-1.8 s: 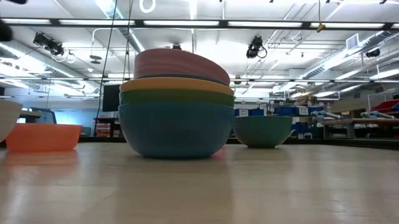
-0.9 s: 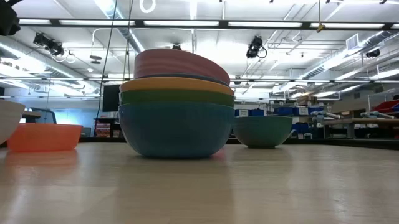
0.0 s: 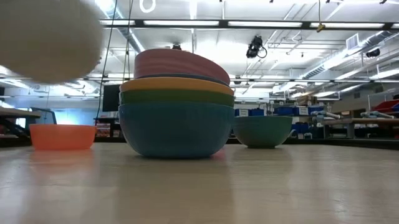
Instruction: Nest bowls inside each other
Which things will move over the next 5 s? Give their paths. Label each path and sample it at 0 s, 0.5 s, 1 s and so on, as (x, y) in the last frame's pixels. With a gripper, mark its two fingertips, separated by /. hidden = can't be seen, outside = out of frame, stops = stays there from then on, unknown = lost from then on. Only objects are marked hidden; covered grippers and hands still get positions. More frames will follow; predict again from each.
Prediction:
white bowl: (45, 36) (153, 14) (173, 42) (173, 57) (172, 63) (172, 68) (172, 73) stops
teal bowl: (262, 132) (262, 132) (262, 132) (262, 132) (262, 132) (262, 132) (262, 132) (263, 132) (263, 132) (252, 99) (229, 63)
ribbed pink bowl: (181, 81) (181, 81) (179, 82) (173, 85) stops
grey-blue bowl: (181, 99) (181, 99) (179, 99) (173, 98) stops
robot's left gripper: outside outside (155, 27)/(155, 27) (158, 34)/(152, 26) (163, 22)/(155, 10) (169, 29)/(161, 15) outside outside outside outside (105, 8)/(102, 4)
robot's right gripper: outside (255, 13)/(259, 17) (255, 13)/(259, 17) (255, 16)/(259, 20) (265, 58)/(269, 60) (266, 67)/(271, 68) (266, 71)/(270, 72) (252, 89)/(259, 93) (249, 127)/(255, 126) (254, 125)/(254, 125) outside

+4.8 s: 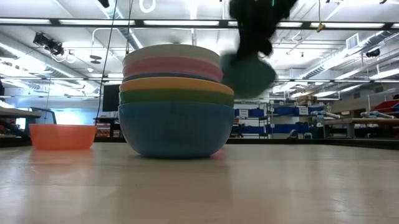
white bowl: (172, 73) (173, 73) (175, 73) (178, 72) stops
teal bowl: (244, 75) (205, 45) (184, 38) (178, 46) (179, 49) (179, 54) (180, 60) stops
robot's left gripper: (108, 6)/(104, 1) (104, 10)/(101, 6) (84, 35)/(80, 33) (71, 85)/(65, 85) (75, 85)/(70, 85) (74, 85)/(69, 84) (63, 91)/(57, 93) (47, 113)/(36, 115) (43, 117)/(33, 119) (53, 121)/(46, 124) (51, 131)/(45, 134)
robot's right gripper: (229, 63)/(229, 63) outside (182, 3)/(183, 14) outside (176, 8)/(179, 19) (180, 20)/(183, 30) outside outside outside stops

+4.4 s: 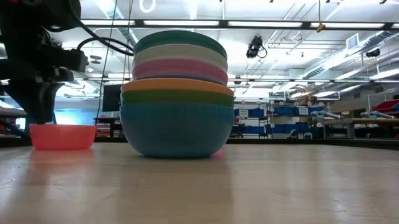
small translucent orange bowl: (63, 137) (60, 137) (57, 137) (99, 75) (146, 24) (164, 32) hidden hidden hidden hidden hidden
robot's left gripper: (50, 121)/(43, 124) (50, 130)/(44, 133) (52, 147)/(51, 148) (81, 108)/(81, 108) outside (168, 42)/(168, 42) (176, 33)/(174, 27) (169, 20)/(168, 15) (166, 16)/(166, 14) (163, 31)/(164, 30) (164, 31)/(164, 30)
robot's right gripper: outside outside outside outside (246, 3)/(249, 7) (246, 4)/(249, 8) (244, 13)/(247, 17) (239, 65)/(246, 68) (225, 90)/(233, 98) (213, 116)/(222, 124) (215, 131)/(224, 137)

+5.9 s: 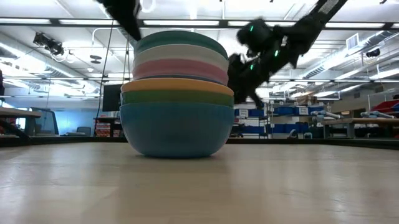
white bowl: (180, 73) (180, 73) (180, 73) (180, 73) (180, 73) (179, 72) (177, 71) (175, 69) stops
teal bowl: (180, 61) (180, 61) (180, 61) (180, 61) (180, 61) (179, 59) (177, 57) (175, 55) stops
robot's left gripper: (143, 43)/(142, 43) (132, 35)/(130, 34) outside outside outside outside outside outside outside outside outside
robot's right gripper: (214, 108)/(214, 108) (212, 39)/(212, 39) (194, 55)/(194, 55) (184, 59)/(185, 60) (186, 42)/(188, 46) (185, 40)/(187, 44) (184, 31)/(185, 37) (181, 26)/(182, 33) (180, 22)/(184, 38) outside outside

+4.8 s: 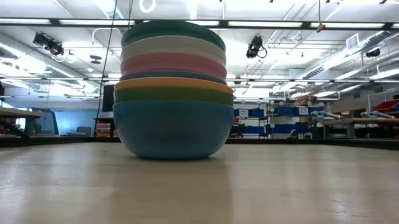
robot's left gripper: outside outside outside outside outside (96, 2)/outside (101, 17)/(100, 12) (90, 10)/(88, 5) (90, 10)/(88, 5) (90, 10)/(88, 5) (90, 13)/(88, 9)
robot's right gripper: outside outside outside outside outside outside/(295, 7) (304, 18)/(294, 29) outside outside outside outside

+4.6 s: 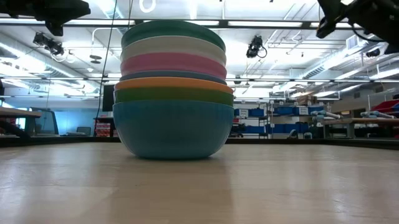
robot's left gripper: (90, 10)/(88, 5) (90, 13)/(88, 9) (90, 13)/(88, 9) (90, 13)/(88, 9) (90, 13)/(88, 9) (90, 14)/(89, 10) (90, 17)/(89, 13) (90, 17)/(90, 13) (92, 21)/(91, 17) (103, 35)/(102, 31) (106, 59)/(104, 56)
robot's right gripper: outside outside outside outside (294, 0)/(286, 14) (284, 16)/(276, 28) (291, 0)/(282, 15) outside/(310, 8) (330, 14)/(320, 26) (324, 39)/(314, 50) (320, 59)/(311, 66)

